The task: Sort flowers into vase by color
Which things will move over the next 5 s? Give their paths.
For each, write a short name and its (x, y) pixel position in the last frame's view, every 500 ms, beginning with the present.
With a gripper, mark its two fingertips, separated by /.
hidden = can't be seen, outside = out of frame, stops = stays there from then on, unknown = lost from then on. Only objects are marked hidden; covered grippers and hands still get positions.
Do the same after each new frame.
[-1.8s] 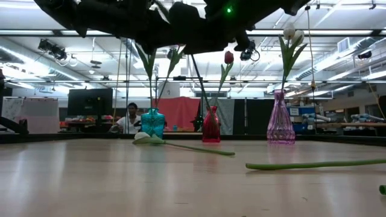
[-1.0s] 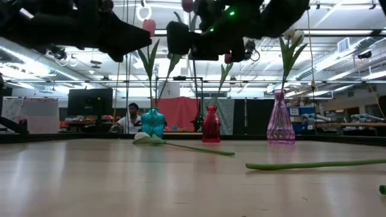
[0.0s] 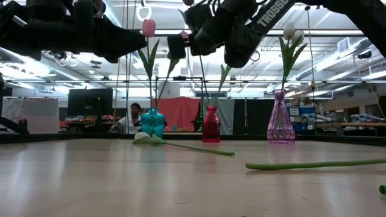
dark red tulip: (200, 51) (207, 63) (203, 74) (202, 82) (201, 88) stops
robot's left gripper: (147, 44)/(146, 38) (147, 44)/(146, 39) (147, 44)/(146, 39) (147, 45)/(146, 40) (147, 45)/(146, 40) (147, 46)/(146, 41) (144, 46)/(142, 41) (139, 43)/(137, 37) stops
robot's right gripper: (197, 47)/(197, 46) (206, 62)/(206, 62) (204, 72)/(205, 72) (199, 85)/(200, 85) (199, 88)/(199, 88) (196, 88)/(201, 87) (196, 77)/(205, 74) (177, 53)/(188, 51) (159, 108)/(168, 111) (159, 130)/(168, 129) (163, 146)/(169, 145)

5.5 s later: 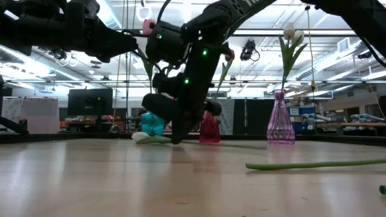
white tulip: (193, 142) (203, 117) (214, 92) (221, 70) (241, 47) (264, 30) (257, 36) (255, 37) (255, 48) (256, 47) (261, 56)
robot's left gripper: (139, 45)/(137, 40) (136, 51)/(135, 48) (136, 52)/(134, 48) (136, 49)/(134, 45) (136, 50)/(134, 46) (136, 47)/(135, 42) (136, 47)/(135, 43) (137, 49)/(135, 45) (139, 51)/(138, 47) stops
robot's right gripper: (175, 142)/(175, 142) (188, 92)/(188, 92) (207, 73)/(207, 72) (220, 80)/(220, 81) (228, 32)/(228, 32) (244, 14)/(244, 14) (244, 24)/(244, 24) (245, 21)/(245, 21) (242, 36)/(243, 36) (246, 23)/(246, 23) (253, 45)/(253, 45)

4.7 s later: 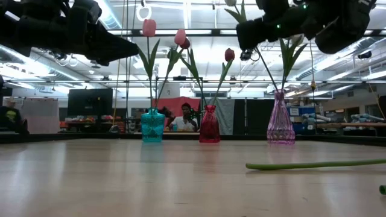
white tulip: (256, 47) (264, 59) (271, 65) (273, 75) stops
robot's left gripper: (139, 52)/(138, 47) (139, 53)/(137, 49) (139, 53)/(137, 49) (139, 53)/(137, 48) (138, 42)/(132, 36) (139, 44)/(131, 35) (160, 62)/(155, 52) (207, 69)/(206, 60) (269, 97)/(275, 90) (339, 92)/(353, 81) outside
robot's right gripper: (247, 32)/(247, 32) (256, 47)/(257, 47) (266, 54)/(269, 53) (267, 53)/(278, 50) (255, 32)/(265, 37) (224, 66)/(225, 73) (240, 48)/(241, 52) (259, 40)/(259, 45) (274, 35)/(274, 40) (280, 28)/(279, 34) (283, 15)/(283, 22)

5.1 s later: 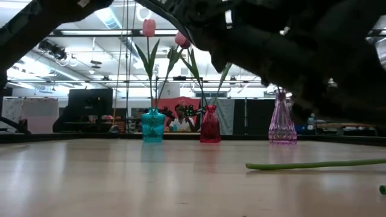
pink tulip: (362, 163) (362, 163) (355, 159) (325, 142) (270, 109) (213, 71) (203, 45) (204, 30) (206, 22) (207, 30) (208, 38)
robot's left gripper: outside outside outside (327, 152)/(328, 152) (242, 107)/(243, 107) (209, 70)/(209, 70) (208, 42)/(209, 42) (211, 25)/(211, 25) (216, 10)/(217, 10) (217, 14)/(217, 14) (217, 18)/(218, 18)
robot's right gripper: (283, 17)/(283, 24) (284, 21)/(285, 27) (284, 22)/(285, 28) (297, 9)/(295, 17) (299, 8)/(296, 17) (278, 9)/(275, 17) (248, 19)/(249, 26) (232, 19)/(234, 29) (220, 4)/(219, 16) (217, 2)/(217, 10) (215, 14)/(215, 16)

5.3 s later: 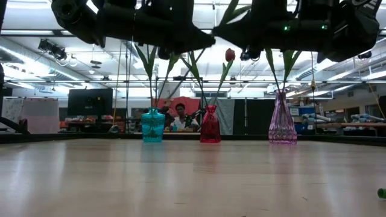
pink tulip: (208, 43) (209, 55) (201, 63) (201, 66) (195, 68) (172, 60) (144, 50) (133, 45) (140, 54) (146, 64) (150, 72)
robot's left gripper: (212, 43)/(216, 40) (209, 63)/(214, 61) (207, 65)/(213, 65) (207, 69)/(209, 69) (206, 74)/(207, 74) (164, 52)/(165, 52) (142, 47)/(142, 47) (139, 42)/(139, 42) (149, 49)/(150, 49) (149, 54)/(150, 54) (150, 71)/(150, 71)
robot's right gripper: (213, 31)/(213, 31) (207, 49)/(207, 50) (198, 54)/(198, 54) (198, 57)/(199, 57) (200, 58)/(203, 61) (207, 60)/(211, 64) (206, 65)/(209, 68) (204, 59)/(208, 63) stops

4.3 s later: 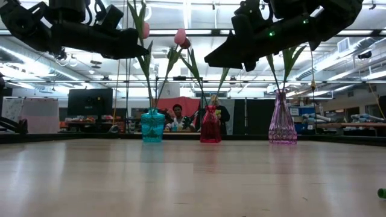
pink tulip: (144, 60) (148, 68) (152, 77) (155, 81) stops
robot's left gripper: (149, 53)/(150, 53) (149, 65)/(149, 65) (155, 83)/(156, 83) (157, 90)/(159, 90) (151, 78)/(156, 79) (150, 74)/(153, 72) (218, 73)/(222, 70) (302, 103)/(317, 99) (375, 104)/outside outside outside
robot's right gripper: (204, 60)/(208, 64) (204, 60)/(208, 64) (204, 60)/(208, 64) (204, 61)/(208, 65) (211, 66)/(215, 69) (234, 51)/(237, 54) (258, 30)/(260, 36) (271, 39)/(273, 46) (271, 43)/(272, 50) (287, 26)/(286, 35) (284, 38)/(284, 48)

